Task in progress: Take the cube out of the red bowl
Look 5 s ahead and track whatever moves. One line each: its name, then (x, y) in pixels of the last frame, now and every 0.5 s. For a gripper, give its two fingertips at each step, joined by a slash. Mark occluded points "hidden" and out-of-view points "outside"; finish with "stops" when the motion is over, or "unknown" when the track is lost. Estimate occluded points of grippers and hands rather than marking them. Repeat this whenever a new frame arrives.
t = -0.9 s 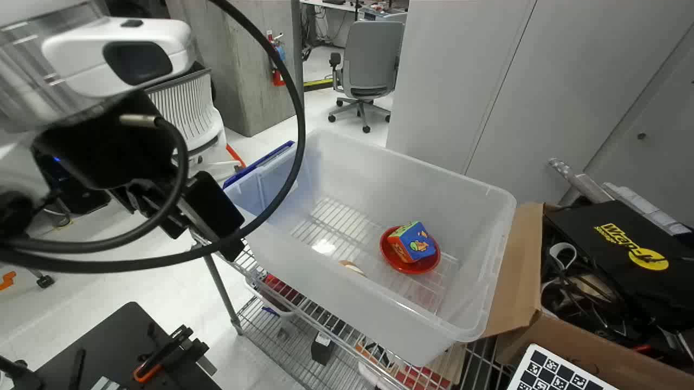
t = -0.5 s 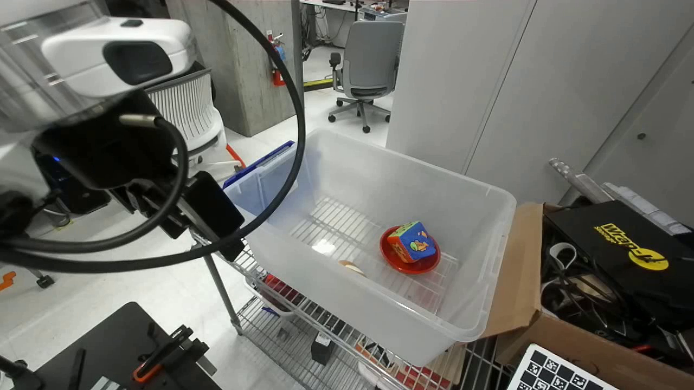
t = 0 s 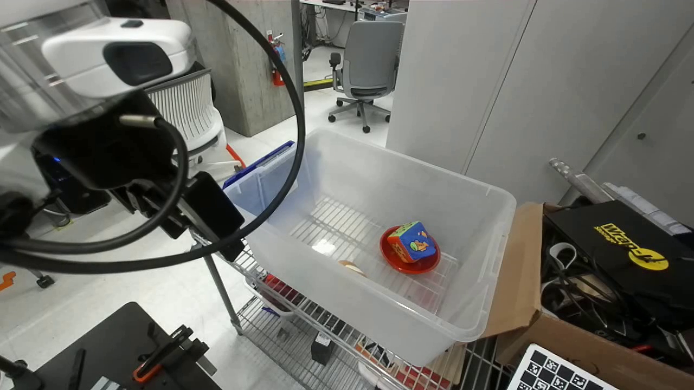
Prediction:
colorful soft cube: (412, 244) (412, 244) (412, 244) (412, 244) (412, 244) (413, 245) (414, 246) (415, 246) (419, 239) (389, 221) (369, 217)
black robot gripper: (233, 258)/(197, 225) (322, 224)/(288, 198) (415, 227)/(388, 202) (427, 240)/(403, 215) (421, 241)/(401, 218) (422, 244)/(404, 224) (423, 247)/(408, 230) (423, 245)/(412, 233) (426, 235)/(419, 227) (397, 215)/(390, 209) (377, 212)/(370, 206)

